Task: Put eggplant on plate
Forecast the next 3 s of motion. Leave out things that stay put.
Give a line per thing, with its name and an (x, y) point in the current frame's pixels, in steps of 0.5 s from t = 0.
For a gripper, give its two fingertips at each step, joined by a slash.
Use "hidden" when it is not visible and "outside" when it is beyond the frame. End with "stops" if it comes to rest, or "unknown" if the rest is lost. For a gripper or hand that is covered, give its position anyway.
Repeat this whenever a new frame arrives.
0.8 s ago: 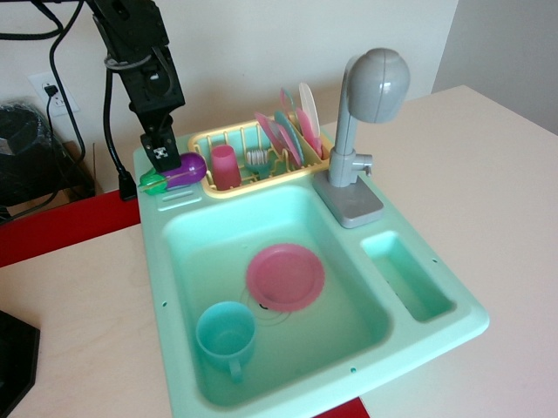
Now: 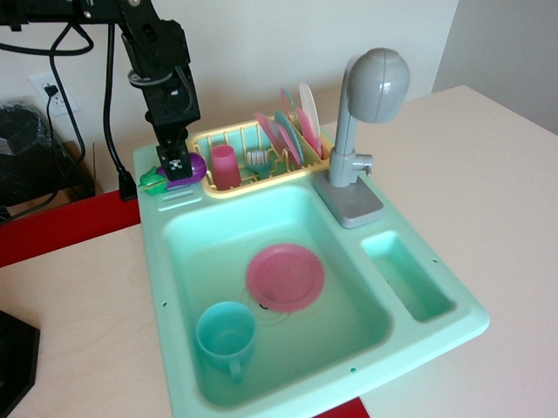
purple toy eggplant: (175, 172) (175, 175) (174, 179) (203, 175) (250, 193) (269, 234) (281, 258)
black robot gripper: (180, 180)/(173, 152) (187, 189)/(179, 161) (188, 197)/(181, 170) (218, 194)/(211, 169) (265, 214)/(259, 188) (284, 255)/(278, 228) (296, 280)/(289, 253)

